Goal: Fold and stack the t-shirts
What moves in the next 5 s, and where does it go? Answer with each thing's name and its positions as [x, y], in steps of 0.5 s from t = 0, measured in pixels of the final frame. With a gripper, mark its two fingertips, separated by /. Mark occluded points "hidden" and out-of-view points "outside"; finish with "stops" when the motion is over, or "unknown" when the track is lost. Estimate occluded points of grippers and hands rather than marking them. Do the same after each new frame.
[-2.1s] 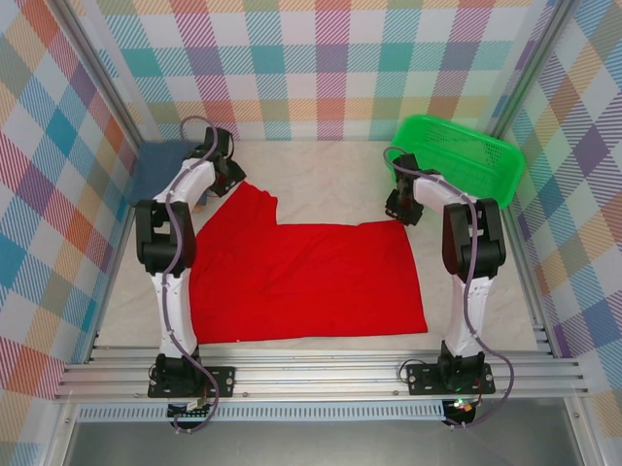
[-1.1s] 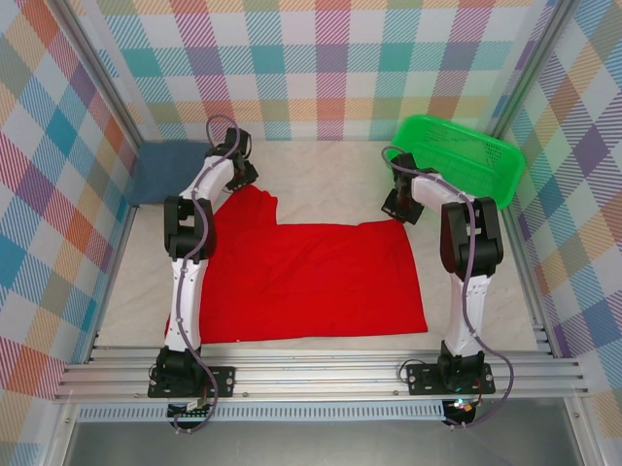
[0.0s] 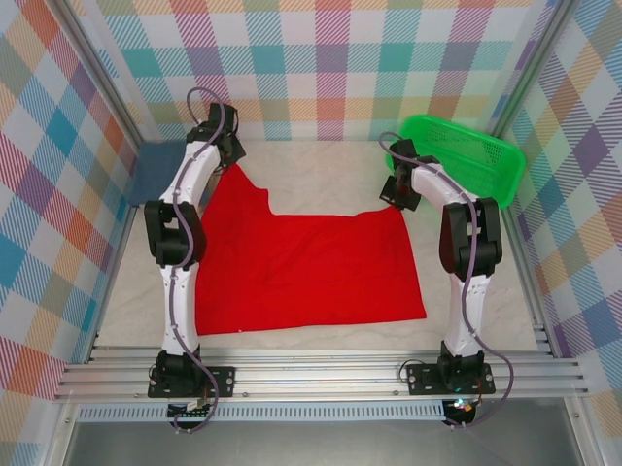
red t-shirt with teddy bear print: [290, 263] [290, 264] [295, 273] [296, 286] [296, 288] stops
robot's left gripper: [226, 158]/[226, 158] [222, 174]/[223, 174] [200, 217]/[200, 216] [182, 257]/[182, 256] [177, 280]/[177, 280] [178, 294]/[178, 294] [179, 307]/[179, 307] [184, 313]/[185, 313] [181, 316]/[191, 306] [221, 293]/[233, 282] [237, 291]/[239, 289]
robot's right gripper: [396, 204]/[396, 204] [393, 203]/[393, 203] [401, 225]/[401, 225] [410, 250]/[410, 250] [416, 251]/[416, 251] [417, 262]/[417, 262] [419, 264]/[419, 264] [416, 268]/[425, 272] [407, 264]/[409, 265] [393, 263]/[396, 264] [394, 263]/[395, 264]

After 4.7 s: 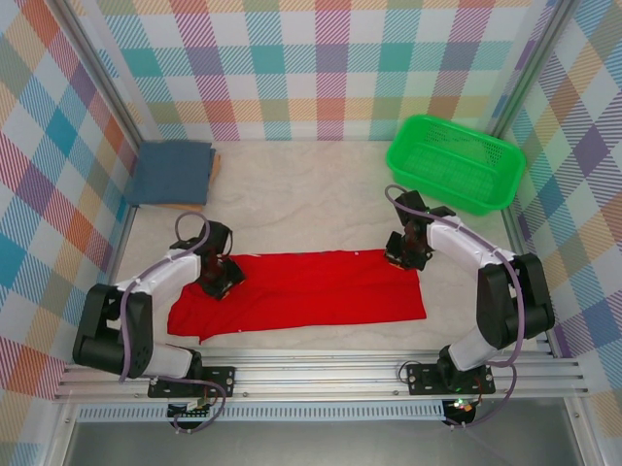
red t-shirt with teddy bear print: [294, 290] [294, 290] [293, 291] [293, 291] [293, 291] [293, 291] [292, 289] [291, 285] [290, 280] stops
robot's left gripper: [229, 292]/[240, 283] [239, 290]/[239, 289] [252, 309]/[252, 309] [226, 278]/[242, 268] [193, 255]/[205, 245] [195, 250]/[199, 247] [184, 242]/[184, 242] [175, 245]/[186, 234] [195, 299]/[202, 291] [191, 300]/[199, 292] [192, 290]/[195, 287]
robot's right gripper: [393, 263]/[395, 264] [394, 263]/[395, 264] [394, 265]/[395, 266] [395, 264]/[396, 265] [397, 247]/[400, 248] [403, 251]/[406, 252] [405, 251]/[409, 253] [404, 245]/[412, 248] [381, 250]/[390, 254] [373, 253]/[381, 256] [376, 258]/[384, 262]

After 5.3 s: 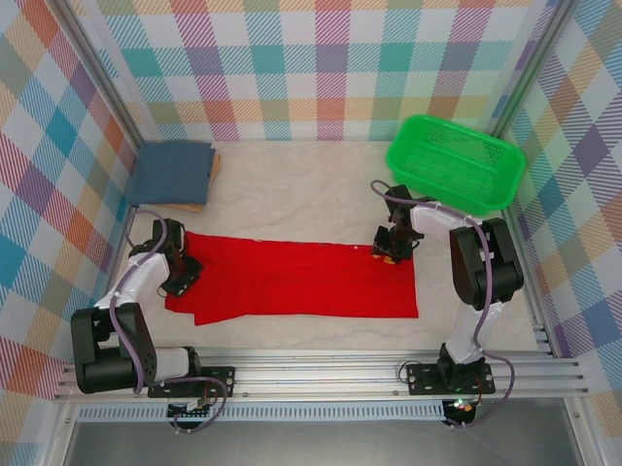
red t-shirt with teddy bear print: [290, 278] [290, 278] [290, 278] [290, 277] [292, 271] [292, 271] [292, 271] [295, 271] [300, 271] [306, 272] [313, 266]
robot's left gripper: [190, 283]/[192, 281] [188, 263]/[197, 256] [191, 254]/[195, 251] [191, 247]/[191, 247] [186, 227]/[186, 227] [185, 237]/[185, 237] [185, 251]/[186, 251] [202, 231]/[209, 224] [223, 258]/[228, 252] [228, 269]/[234, 259] [243, 254]/[249, 247]
robot's right gripper: [377, 256]/[385, 260] [377, 257]/[385, 260] [377, 256]/[385, 260] [378, 256]/[386, 260] [380, 256]/[387, 258] [380, 256]/[388, 259] [380, 256]/[388, 258] [384, 245]/[392, 248] [385, 250]/[393, 253] [392, 254]/[401, 257] [397, 264]/[403, 267]

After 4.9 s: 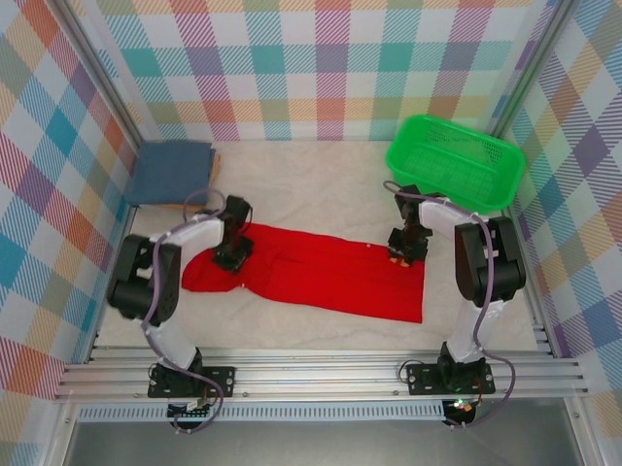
red t-shirt with teddy bear print: [310, 272] [324, 245] [316, 241] [312, 242] [312, 242] [311, 242] [311, 240] [310, 235] [309, 230] [309, 225] [309, 220]
robot's left gripper: [238, 269]/[244, 262] [277, 189]/[283, 183] [290, 181]/[295, 175] [264, 182]/[274, 174] [263, 337]/[279, 327] [283, 332]/[292, 325] [287, 325]/[287, 325] [276, 339]/[276, 339] [274, 297]/[274, 297] [272, 237]/[272, 237] [269, 220]/[277, 209]
robot's right gripper: [396, 262]/[401, 264] [380, 291]/[386, 294] [330, 302]/[337, 305] [348, 270]/[362, 278] [355, 317]/[368, 324] [352, 320]/[361, 326] [353, 327]/[353, 327] [355, 340]/[355, 340] [349, 304]/[349, 304] [340, 233]/[340, 233] [341, 209]/[353, 219]

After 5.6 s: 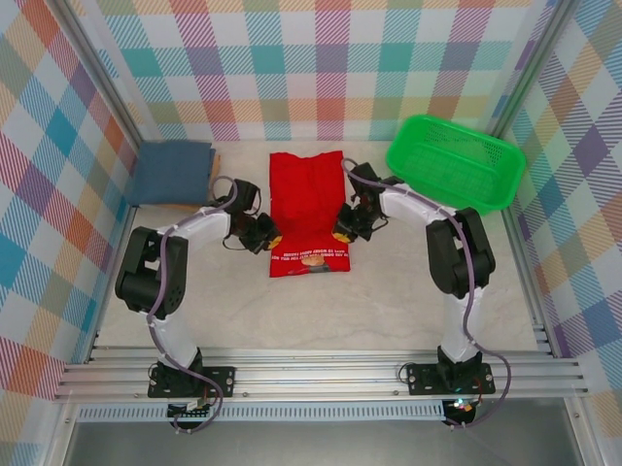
red t-shirt with teddy bear print: [308, 215] [308, 215] [308, 214] [306, 211] [306, 211] [306, 211] [306, 210] [304, 228] [305, 253] [307, 256] [308, 248]
robot's left gripper: [278, 242]/[280, 240] [264, 288]/[274, 275] [265, 288]/[275, 274] [268, 285]/[276, 274] [271, 263]/[280, 251] [263, 269]/[275, 256] [271, 266]/[272, 266] [271, 259]/[271, 259] [266, 306]/[266, 306] [266, 273]/[266, 273] [266, 236]/[266, 235]
robot's right gripper: [337, 236]/[339, 237] [343, 264]/[356, 273] [343, 267]/[350, 272] [340, 263]/[340, 263] [340, 263]/[340, 263] [340, 264]/[340, 264] [340, 265]/[340, 265] [341, 259]/[341, 259] [349, 309]/[349, 309] [350, 270]/[350, 270] [342, 231]/[342, 231]

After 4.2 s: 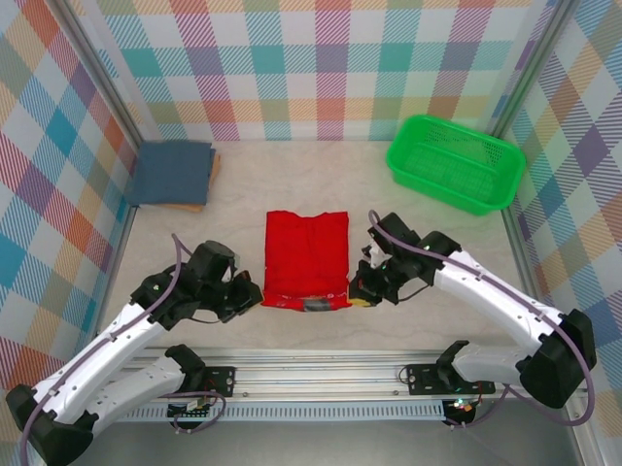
red t-shirt with teddy bear print: [306, 261] [308, 253] [307, 244] [307, 234] [307, 230] [308, 230] [309, 230] [309, 228] [287, 212] [250, 189] [213, 166]
robot's left gripper: [262, 299]/[262, 299] [266, 261]/[266, 261] [266, 227]/[266, 227] [269, 204]/[276, 197] [255, 223]/[266, 213] [265, 233]/[276, 224] [267, 236]/[279, 229] [280, 228]/[282, 228] [258, 195]/[259, 195] [224, 155]/[224, 155] [194, 135]/[195, 135]
robot's right gripper: [350, 300]/[350, 300] [348, 253]/[348, 253] [339, 218]/[340, 218] [333, 194]/[338, 200] [348, 202]/[352, 205] [336, 222]/[338, 223] [338, 224]/[339, 224] [337, 224]/[338, 224] [336, 200]/[347, 207] [339, 214]/[349, 222] [337, 221]/[347, 228]

